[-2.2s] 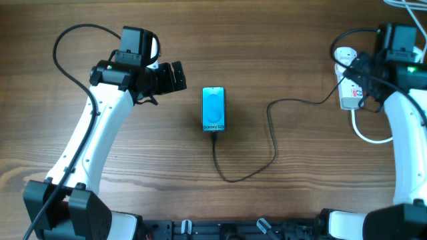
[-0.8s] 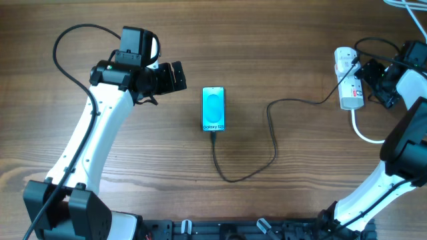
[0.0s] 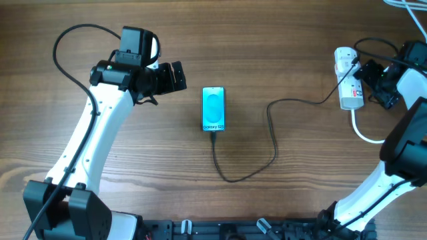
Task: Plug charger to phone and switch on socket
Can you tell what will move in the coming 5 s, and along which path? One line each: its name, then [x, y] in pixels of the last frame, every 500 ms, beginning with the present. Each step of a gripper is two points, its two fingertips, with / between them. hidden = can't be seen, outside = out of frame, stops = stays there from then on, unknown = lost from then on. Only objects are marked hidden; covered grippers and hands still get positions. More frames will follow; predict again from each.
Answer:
robot's right gripper: [358, 76]/[379, 97] [345, 82]/[368, 102] [354, 80]/[383, 103] [331, 128]/[367, 144] [331, 129]/[366, 145] [305, 126]/[341, 122] [292, 129]/[326, 117] [299, 125]/[333, 120] [301, 125]/[337, 120] stops

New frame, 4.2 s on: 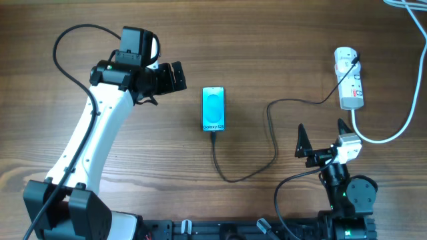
robot's left gripper: [152, 87]/[184, 79] [152, 87]/[184, 79] [152, 87]/[184, 79] [148, 86]/[180, 79] [145, 104]/[177, 97] [141, 126]/[173, 124] [138, 131]/[171, 135] [129, 127]/[162, 130] [116, 126]/[152, 128] stops

